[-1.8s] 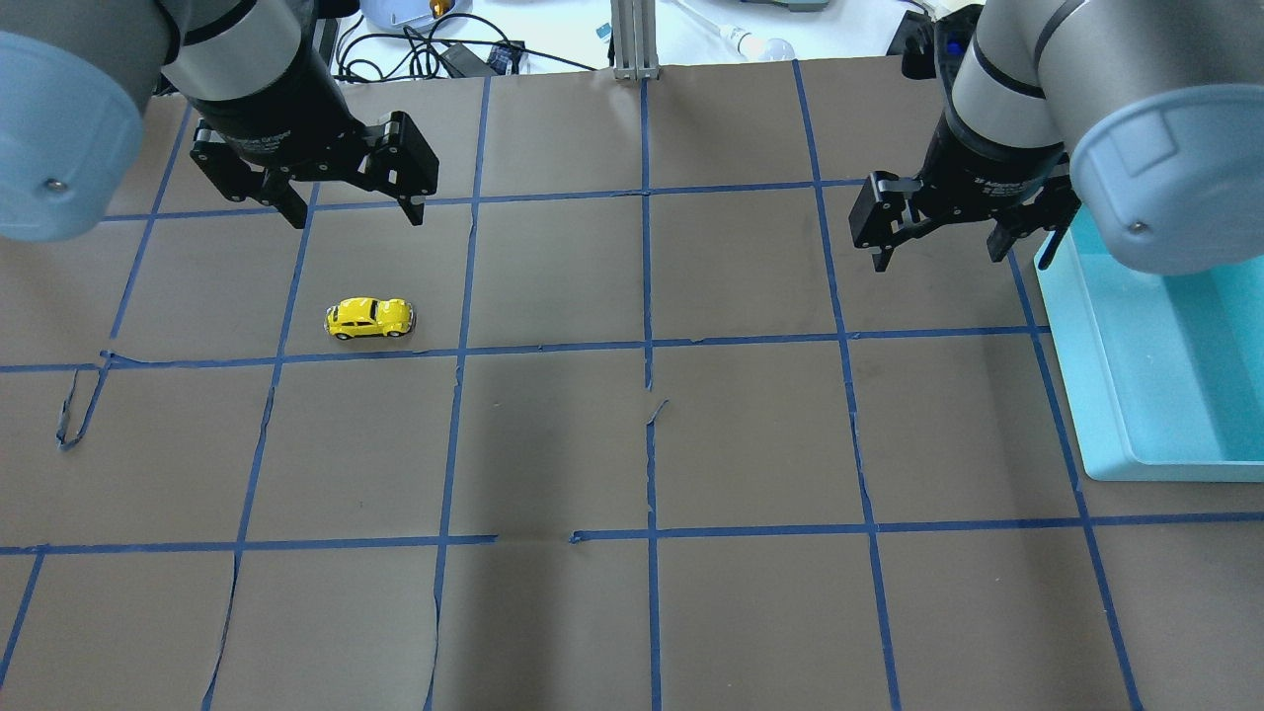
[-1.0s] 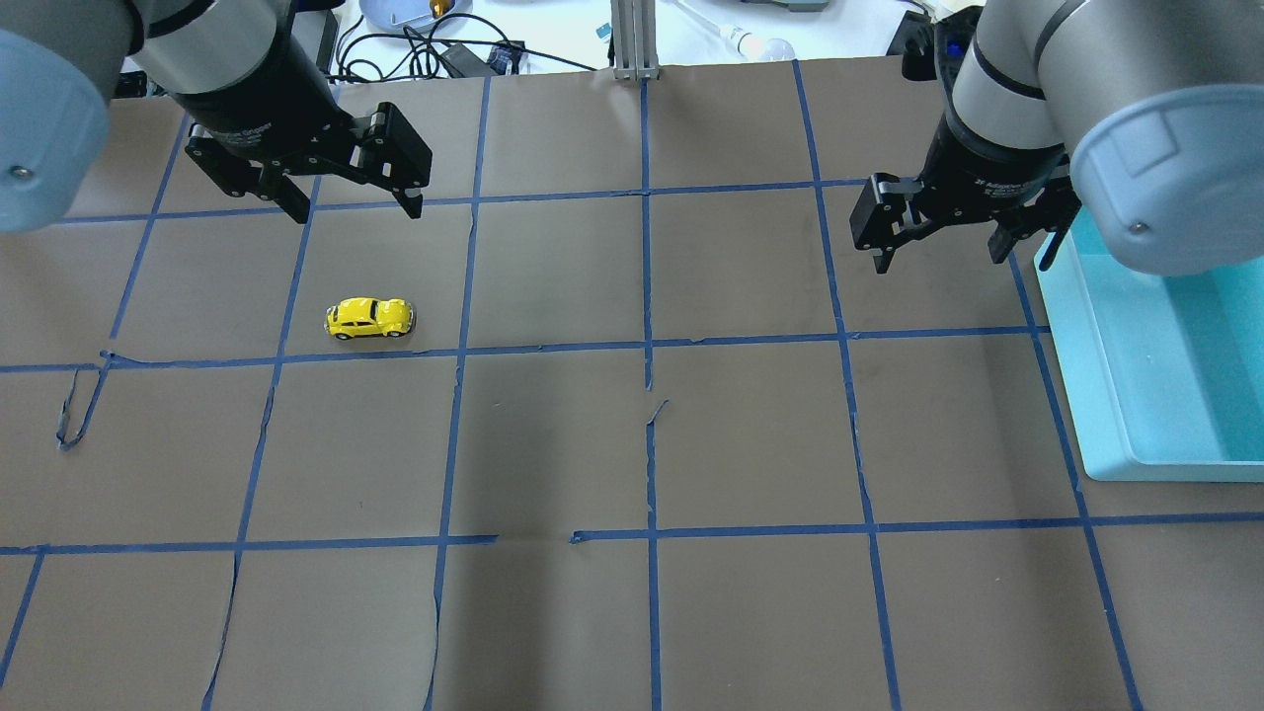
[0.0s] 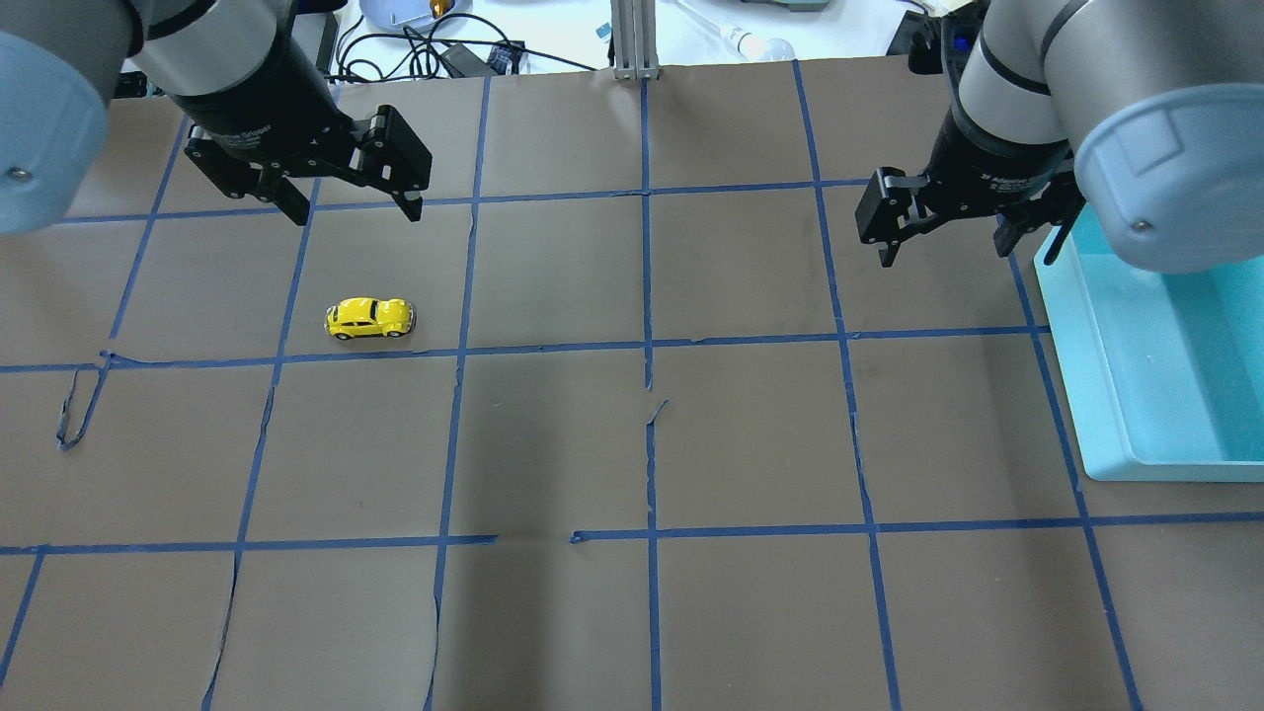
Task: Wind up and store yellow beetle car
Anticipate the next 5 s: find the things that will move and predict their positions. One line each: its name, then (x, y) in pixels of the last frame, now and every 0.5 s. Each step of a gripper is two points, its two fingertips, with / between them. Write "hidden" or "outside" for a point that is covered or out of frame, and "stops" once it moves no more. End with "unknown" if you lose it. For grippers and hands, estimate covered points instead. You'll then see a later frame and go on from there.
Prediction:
robot's left gripper: (311, 218)/(414, 212) (312, 217)/(414, 212) (312, 216)/(414, 211) (306, 210)/(408, 203) (315, 206)/(409, 217) (332, 214)/(381, 259) (345, 218)/(340, 277) (349, 230)/(326, 286) (362, 270)/(341, 323) (366, 283)/(347, 334) (364, 292)/(350, 332)

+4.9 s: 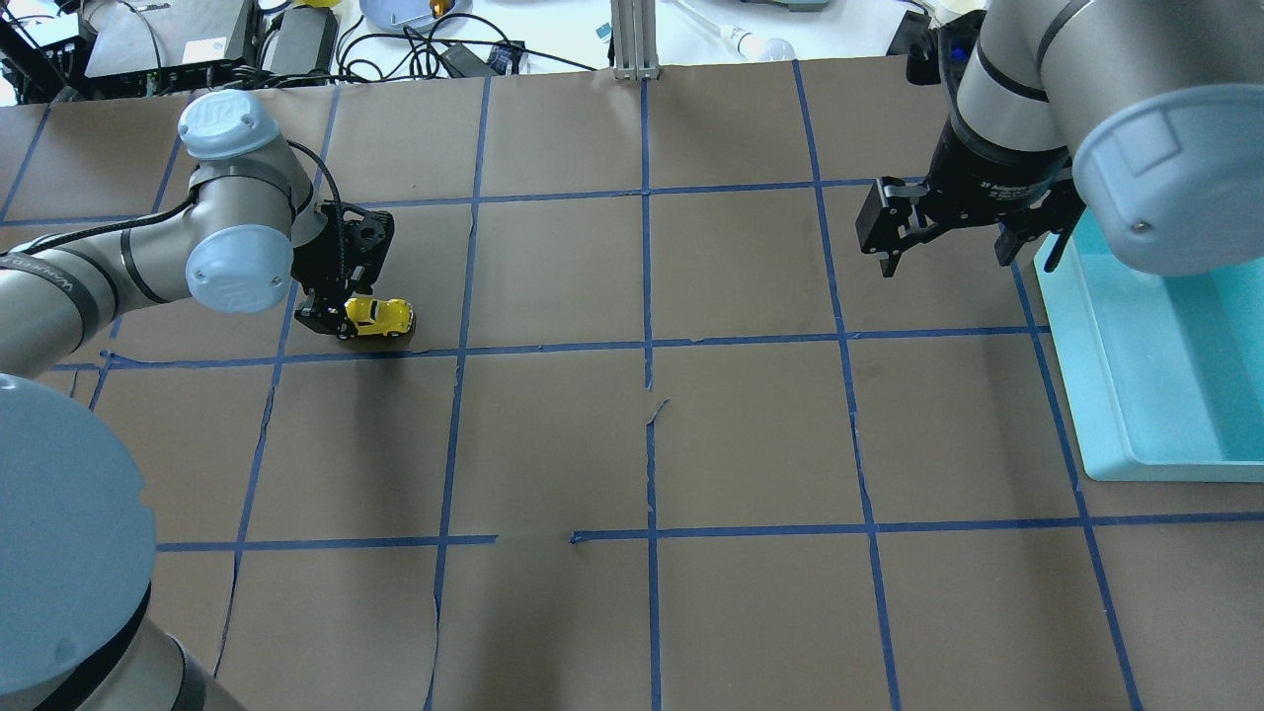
yellow beetle toy car: (369, 318) (369, 319) (369, 320) (368, 320) (357, 320) (333, 321) (322, 322) (309, 324) (300, 325) (329, 322) (453, 310)
robot's left gripper: (365, 292)/(350, 333) (364, 295)/(352, 330) (363, 302)/(355, 325) (363, 302)/(355, 325) (353, 301)/(345, 325) (327, 305)/(320, 328) (314, 306)/(307, 329) (297, 308)/(290, 331) (292, 309)/(285, 333) (290, 286)/(273, 338) (291, 281)/(273, 338)
robot's right gripper: (889, 267)/(996, 257) (890, 267)/(996, 258) (889, 267)/(996, 258) (890, 267)/(996, 258) (890, 267)/(996, 258) (890, 267)/(996, 258) (889, 269)/(995, 259) (889, 284)/(994, 276) (888, 284)/(993, 275) (888, 256)/(995, 247) (888, 248)/(994, 231)

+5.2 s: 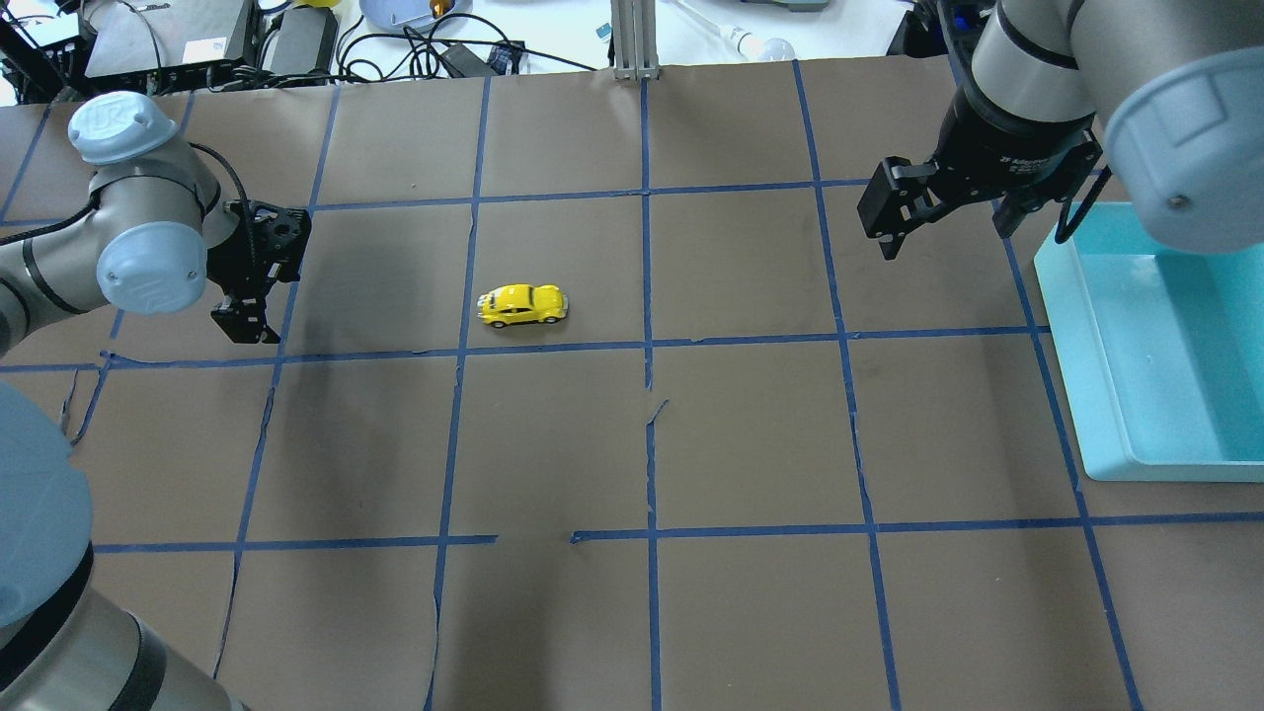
yellow beetle toy car: (521, 304) (628, 295) (773, 283) (803, 280) (804, 280) (804, 280) (804, 280) (804, 280) (804, 280) (804, 282) (851, 235)
robot's left gripper: (292, 282)/(275, 339) (300, 280)/(288, 337) (321, 255)/(330, 315) (314, 253)/(360, 312) (323, 247)/(410, 283) (306, 232)/(409, 245) (271, 231)/(378, 231) (256, 255)/(366, 247) stops
robot's right gripper: (889, 249)/(994, 230) (893, 251)/(999, 232) (898, 253)/(1004, 233) (885, 253)/(983, 233) (859, 255)/(929, 213) (839, 281)/(880, 222) (820, 298)/(827, 232) (814, 300)/(808, 236) (807, 313)/(801, 253) (806, 295)/(803, 266) (843, 251)/(841, 220)

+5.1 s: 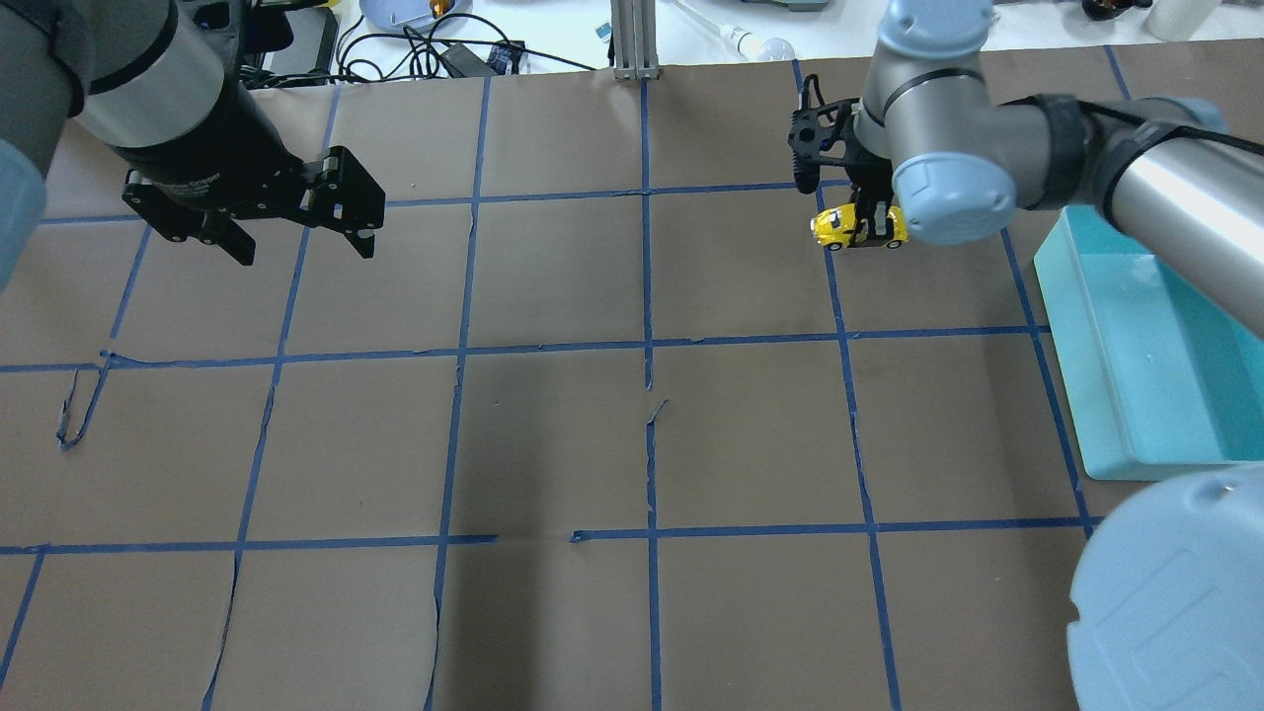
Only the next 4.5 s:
yellow beetle toy car: (859, 227) (1025, 198) (1192, 247) (1197, 299) (1167, 328) (1156, 339) (1148, 347) stops
robot's right gripper: (858, 242)/(857, 211) (1024, 209)/(1019, 175) (1221, 260)/(1211, 226) (1214, 315)/(1204, 282) (1179, 344)/(1169, 314) (1180, 349)/(1166, 307) (1220, 317)/(1213, 250) (1259, 290)/outside (1160, 241)/(1250, 224) (988, 218)/(1093, 219)

